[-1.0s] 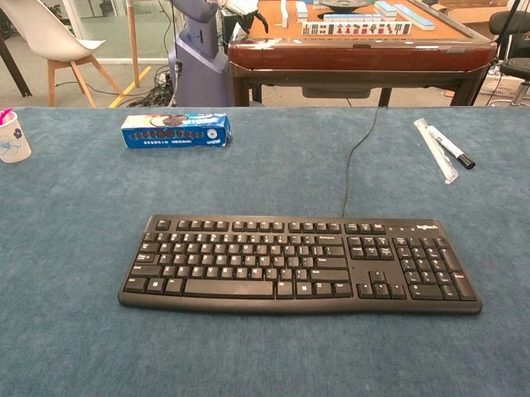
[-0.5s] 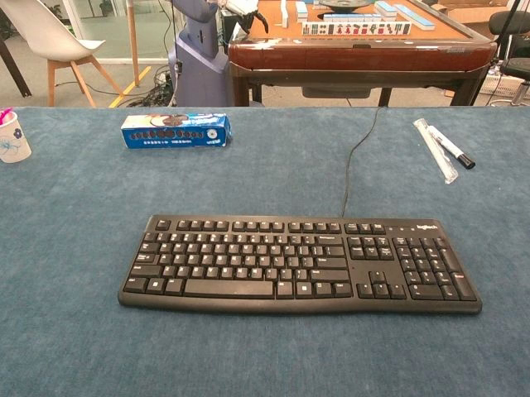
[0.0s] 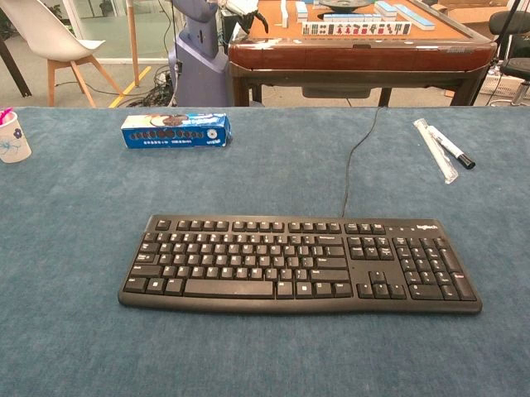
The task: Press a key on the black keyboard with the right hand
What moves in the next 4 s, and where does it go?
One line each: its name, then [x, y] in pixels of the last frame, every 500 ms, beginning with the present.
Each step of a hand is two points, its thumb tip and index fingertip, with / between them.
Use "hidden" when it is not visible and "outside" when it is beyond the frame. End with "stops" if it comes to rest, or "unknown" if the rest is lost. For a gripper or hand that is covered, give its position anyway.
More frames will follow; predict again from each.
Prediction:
white five-fingered robot hand: outside [450, 149]/[431, 174] [374, 208]/[364, 230] [349, 236]/[344, 256] [337, 254]/[334, 273] [339, 251]/[335, 270] [365, 214]/[354, 234] [482, 148]/[466, 169] outside

